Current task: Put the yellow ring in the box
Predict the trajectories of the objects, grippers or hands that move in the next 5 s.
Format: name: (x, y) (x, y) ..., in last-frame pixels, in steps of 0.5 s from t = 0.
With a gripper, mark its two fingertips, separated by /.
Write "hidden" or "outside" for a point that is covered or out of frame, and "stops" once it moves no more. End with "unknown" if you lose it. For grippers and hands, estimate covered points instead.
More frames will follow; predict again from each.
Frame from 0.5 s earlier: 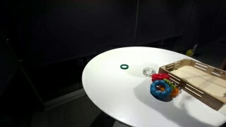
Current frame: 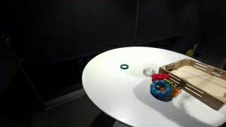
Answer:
yellow-green ridged ring: (169, 84) (169, 84) (169, 84) (169, 84) (169, 84) (169, 84) (169, 84) (169, 84) (168, 82) (168, 76) (172, 67)
robot gripper: outside outside (184, 52)/(200, 48) (181, 57)/(196, 53) (177, 64)/(192, 60) (174, 74)/(188, 69) (170, 84)/(182, 78) (171, 87)/(178, 83) (171, 86)/(175, 83) (171, 79)/(174, 77) (175, 68)/(178, 66)

